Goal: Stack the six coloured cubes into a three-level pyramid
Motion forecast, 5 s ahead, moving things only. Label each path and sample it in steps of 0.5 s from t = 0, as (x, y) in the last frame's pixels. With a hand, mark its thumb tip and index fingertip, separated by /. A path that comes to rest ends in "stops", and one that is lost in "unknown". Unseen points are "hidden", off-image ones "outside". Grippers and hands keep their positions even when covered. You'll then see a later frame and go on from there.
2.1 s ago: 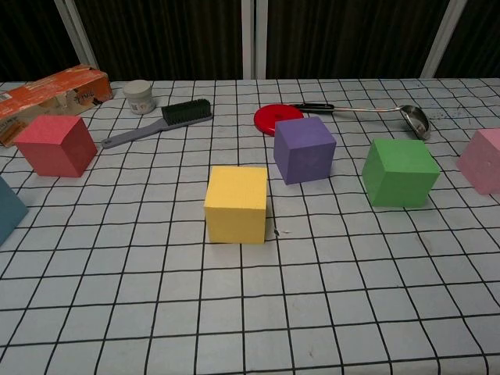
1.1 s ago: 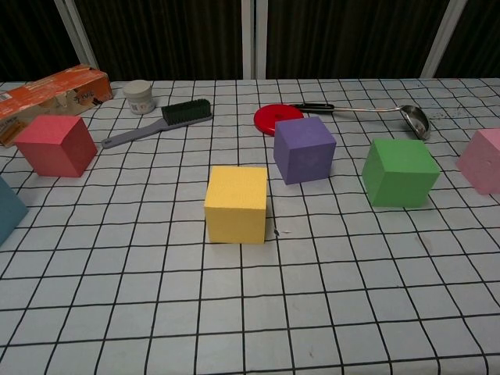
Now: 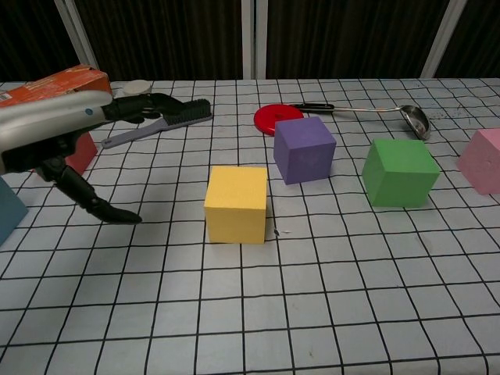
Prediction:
yellow cube: (236, 204) (236, 204) (235, 197) (233, 165) (232, 153) (229, 157) (216, 166) stops
left robot hand: (141, 220)/(186, 108) (195, 237)/(232, 141) (212, 225)/(228, 161) (218, 181)/(215, 131) (220, 167)/(212, 123) (216, 171)/(211, 126) (201, 180)/(203, 134) (194, 187)/(212, 130) (189, 179)/(208, 119) outside outside

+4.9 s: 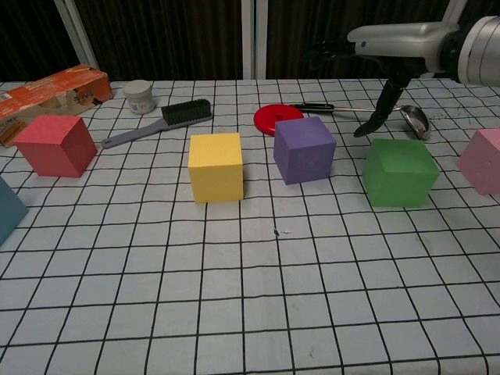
purple cube: (304, 150) (304, 150) (306, 148) (294, 147) (279, 159) (270, 162) (269, 162) (267, 165) stops
right robot hand: (355, 134)/(311, 68) (323, 152)/(291, 108) (319, 150)/(300, 116) (305, 150)/(290, 114) (287, 162)/(275, 125) (277, 164)/(266, 128) (274, 166)/(264, 129) (273, 169)/(262, 131) (277, 177)/(251, 120) (306, 156)/(276, 98) (410, 163)/(367, 107)

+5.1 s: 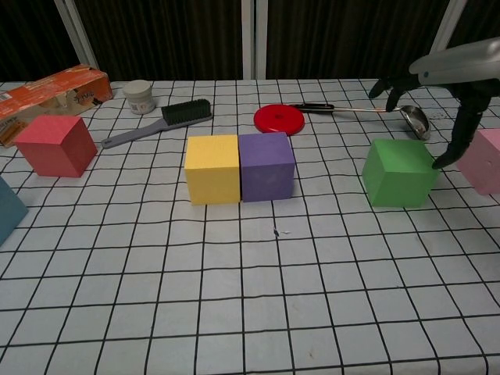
green cube: (399, 173) (399, 173) (391, 158) (343, 155) (325, 158) (324, 161) (322, 164) (321, 165) (320, 164) (316, 165) (314, 165)
right robot hand: (434, 166)/(388, 110) (430, 186)/(389, 133) (403, 164)/(384, 123) (351, 161)/(336, 121) (330, 164)/(318, 125) (328, 168)/(315, 129) (326, 170)/(313, 132) (325, 171)/(311, 133) (323, 170)/(310, 132) (321, 170)/(305, 133) (318, 171)/(303, 133)

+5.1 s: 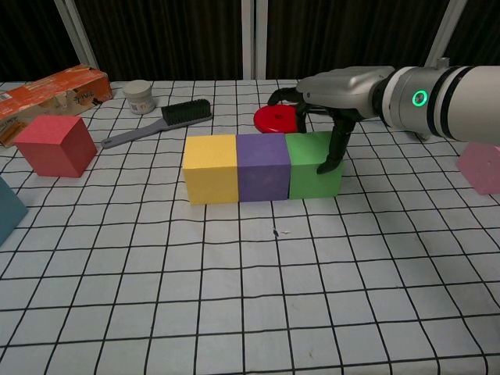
right robot hand: (318, 171)/(302, 133) (320, 172)/(303, 134) (320, 173)/(304, 135) (322, 172)/(306, 134) (322, 171)/(307, 132) (317, 172)/(302, 134) (316, 172)/(302, 134) (320, 163)/(298, 112) (327, 150)/(294, 82) (424, 67)/(421, 9) (472, 33)/(475, 0)

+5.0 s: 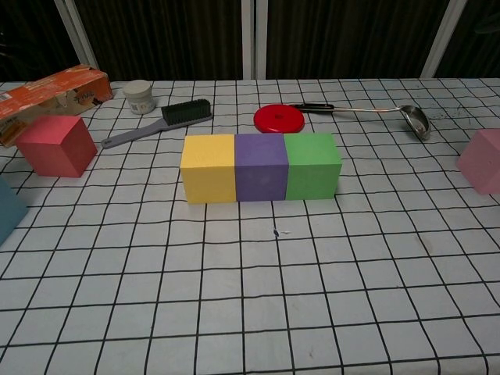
red cube: (57, 146) (58, 144) (59, 141) (94, 98) (171, 76) (235, 91) (263, 104) (267, 115) (263, 120) (262, 123) (261, 124)
left robot hand: (1, 134)/(35, 63) (20, 140)/(46, 88) (39, 146)/(51, 110) (72, 102)/(77, 64) (153, 78)/(147, 41) (225, 92)/(217, 58) (255, 105)/(245, 70) (260, 117)/(251, 81) (256, 122)/(247, 86) (254, 125)/(246, 87) (242, 120)/(238, 80)

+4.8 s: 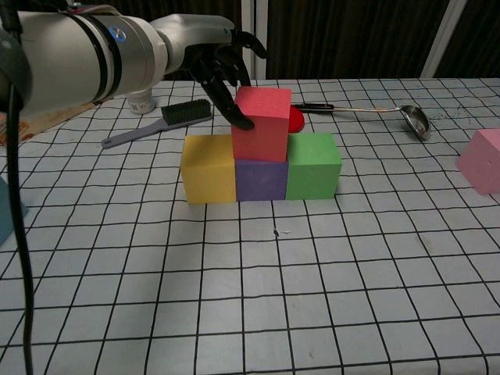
blue cube: (3, 211) (3, 211) (3, 211) (3, 211) (3, 211) (3, 211) (3, 211) (2, 178) (0, 158) hidden hidden
left robot hand: (253, 127)/(247, 87) (225, 110)/(225, 68) (85, 134)/(104, 94) outside outside outside outside outside outside outside outside
right robot hand: outside outside outside outside outside outside outside (468, 73)/(434, 16) (410, 80)/(377, 17) (303, 116)/(294, 53) (275, 128)/(275, 83)

